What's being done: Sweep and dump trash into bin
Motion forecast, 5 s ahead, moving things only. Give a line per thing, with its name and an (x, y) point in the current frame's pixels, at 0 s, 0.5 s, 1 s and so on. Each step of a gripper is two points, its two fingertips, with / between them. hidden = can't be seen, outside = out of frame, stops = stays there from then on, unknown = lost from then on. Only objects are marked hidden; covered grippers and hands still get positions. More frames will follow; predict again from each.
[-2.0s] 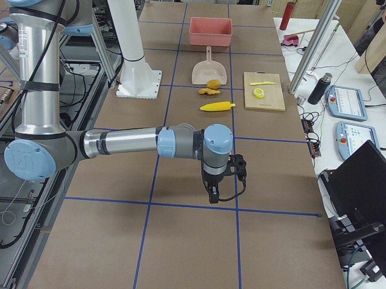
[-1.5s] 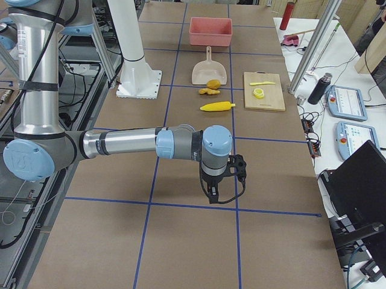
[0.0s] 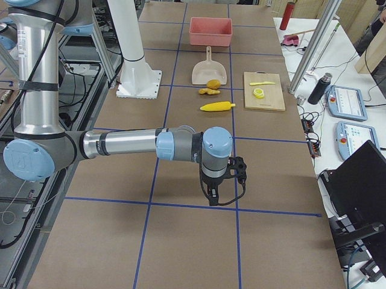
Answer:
robot's left gripper: outside outside outside outside outside outside outside outside/(206, 1) (216, 11)/(210, 15) (221, 28)/(212, 32) (216, 39)/(205, 42)
robot's right gripper: (209, 180)/(212, 202) (211, 178)/(213, 200) (211, 179)/(213, 201) (209, 176)/(211, 198) (210, 170)/(212, 191) (209, 156)/(210, 176) (202, 138)/(204, 155) (198, 134)/(199, 150) (194, 138)/(196, 152) (192, 143)/(192, 157) (191, 145)/(191, 158)

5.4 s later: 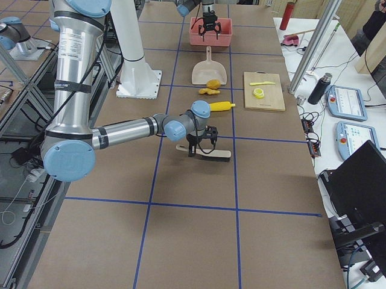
beige brush with black bristles: (207, 154) (207, 151) (212, 137) (216, 123) (219, 115) (221, 110) (220, 109) (216, 105) (211, 99) (206, 92) (203, 86)
yellow corn cob: (217, 107) (217, 107) (217, 107) (217, 107) (217, 107) (217, 106) (217, 106) (215, 102) (212, 96) (208, 90) (206, 84)
tan ginger root: (209, 92) (209, 92) (209, 92) (209, 92) (209, 92) (209, 92) (209, 92) (208, 90) (207, 87) (206, 84) (205, 79)
orange-brown potato: (213, 84) (213, 84) (213, 84) (213, 84) (213, 84) (213, 84) (213, 84) (214, 83) (214, 82) (214, 80) (216, 77)
robot's left gripper: (216, 42)/(203, 44) (214, 43)/(202, 44) (215, 47)/(203, 48) (215, 51)/(203, 52) (212, 56)/(200, 56) stops
robot's right gripper: (190, 149)/(190, 156) (191, 151)/(191, 155) (194, 139)/(194, 143) (199, 123)/(200, 127) (202, 112)/(203, 115) (209, 114)/(210, 116) (209, 112)/(210, 114) (199, 105)/(200, 107) (195, 98)/(196, 100) (191, 92)/(192, 94) (189, 86)/(190, 89)

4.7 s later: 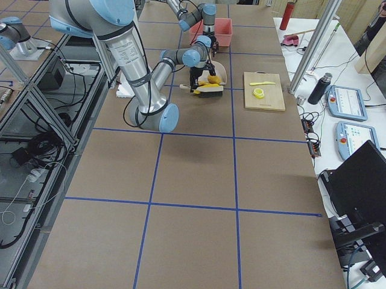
beige brush with black bristles: (204, 90) (202, 84) (202, 77) (203, 69) (203, 70) (203, 70) (203, 72) (203, 75) (203, 76) (205, 81) (206, 83)
yellow corn cob: (207, 89) (206, 82) (204, 77) (201, 73) (202, 73) (202, 74) (203, 73) (204, 72) (204, 72) (203, 73) (209, 76)
tan ginger root: (206, 83) (205, 77) (204, 72) (204, 69) (204, 69) (204, 69) (204, 68) (203, 68) (203, 68) (204, 69) (204, 71)
orange-brown potato: (214, 79) (217, 75) (217, 71) (216, 66) stops
robot's left gripper: (212, 59)/(200, 59) (212, 59)/(200, 59) (212, 59)/(200, 59) (212, 59)/(200, 59) (212, 59)/(201, 59) (214, 57)/(202, 57) (215, 56)/(204, 57) (216, 56)/(204, 57) (215, 56)/(203, 56) (215, 55)/(204, 55) (212, 55)/(208, 55)
robot's right gripper: (191, 90)/(191, 93) (189, 84)/(189, 87) (188, 76)/(188, 79) (189, 68)/(189, 71) (189, 66)/(189, 69) (189, 67)/(189, 70) (189, 71)/(189, 75) (189, 73)/(189, 77) (188, 75)/(189, 78) (192, 79)/(192, 83) (192, 83)/(192, 86)

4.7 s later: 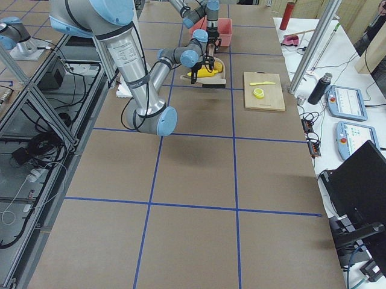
beige brush with black bristles: (206, 82) (207, 84) (207, 87) (211, 91) (214, 94) (213, 93) (211, 87) (208, 80) (205, 74) stops
yellow corn cob: (203, 73) (212, 77) (221, 80) (223, 83) (223, 83) (223, 81) (222, 77) (221, 73) (220, 69) stops
robot's right gripper: (192, 81)/(192, 84) (192, 84)/(192, 87) (192, 84)/(192, 87) (195, 92)/(195, 94) (200, 96)/(200, 99) (200, 95)/(201, 98) (194, 86)/(195, 89) (192, 79)/(192, 82) (191, 74)/(192, 77) (192, 76)/(192, 79) (192, 78)/(193, 81)

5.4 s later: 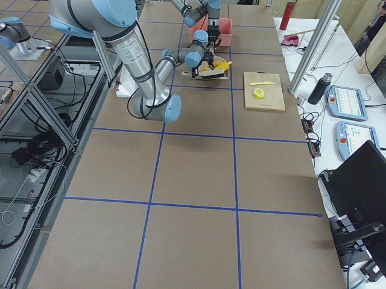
beige brush with black bristles: (206, 74) (208, 72) (209, 70) (212, 71) (215, 75) (219, 79) (216, 84) (214, 90) (212, 96) (212, 104) (208, 122)
beige dustpan: (212, 66) (212, 66) (212, 66) (212, 65) (212, 65) (212, 63) (215, 57) (219, 50) (222, 42) (222, 25) (214, 19)
yellow corn cob: (220, 68) (220, 68) (219, 68) (219, 68) (218, 68) (218, 68) (221, 59) (223, 51) (226, 42) (226, 23) (218, 18)
tan ginger root: (206, 68) (206, 68) (206, 67) (206, 67) hidden hidden hidden hidden (214, 45) (214, 28) (206, 23)
orange-brown potato: (217, 64) (217, 63) (217, 63) (217, 62) (217, 62) (217, 61) (218, 54) (219, 47) (220, 39) (219, 22) (211, 16)
robot's left gripper: (212, 55)/(208, 54) (212, 54)/(207, 54) (212, 54)/(207, 54) (212, 54)/(207, 54) (212, 54)/(207, 54) (211, 54)/(207, 54) (211, 53)/(207, 53) (214, 47)/(209, 48) (214, 33)/(210, 34) (210, 17)/(206, 18) (199, 9)/(196, 10)
robot's right gripper: (192, 75)/(193, 78) (193, 70)/(194, 73) (196, 66)/(196, 70) (198, 70)/(199, 73) (202, 75)/(202, 78) (204, 77)/(204, 81) (206, 84)/(206, 87) (202, 87)/(202, 90) (195, 94)/(195, 98) (194, 103)/(194, 106) (190, 115)/(190, 119)

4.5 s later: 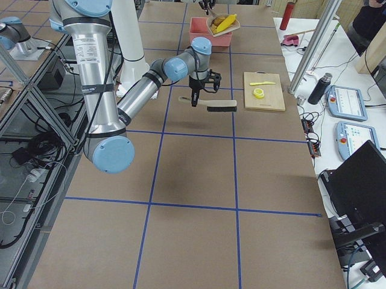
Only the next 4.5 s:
beige brush with black bristles: (212, 104) (208, 122) (203, 140) (203, 155) (205, 165) stops
beige dustpan: (222, 24) (213, 19) (205, 14) (203, 10) (204, 7) (206, 7) (205, 8) (204, 9) (209, 13) (214, 17)
yellow corn cob: (226, 23) (217, 18) (209, 14) (207, 10) (209, 7) (213, 10) (219, 21) (225, 32) stops
tan ginger root: (214, 28) (206, 23) (198, 18) (196, 14) (198, 12) (202, 14) (211, 24) (219, 34) hidden hidden
orange-brown potato: (219, 21) (210, 16) (202, 11) (200, 7) (201, 4) (203, 4) hidden hidden hidden hidden
robot's left gripper: (210, 16)/(206, 17) (199, 9)/(196, 10) (190, 7)/(187, 8) (187, 3)/(184, 4) outside outside outside outside outside outside
robot's right gripper: (194, 103)/(194, 107) (190, 116)/(190, 120) (187, 136)/(187, 141) (184, 154)/(184, 159) (187, 162)/(187, 166) (189, 163)/(188, 169) (190, 160)/(189, 170) (205, 149)/(205, 164) (224, 154)/(225, 172) (223, 167)/(223, 187)

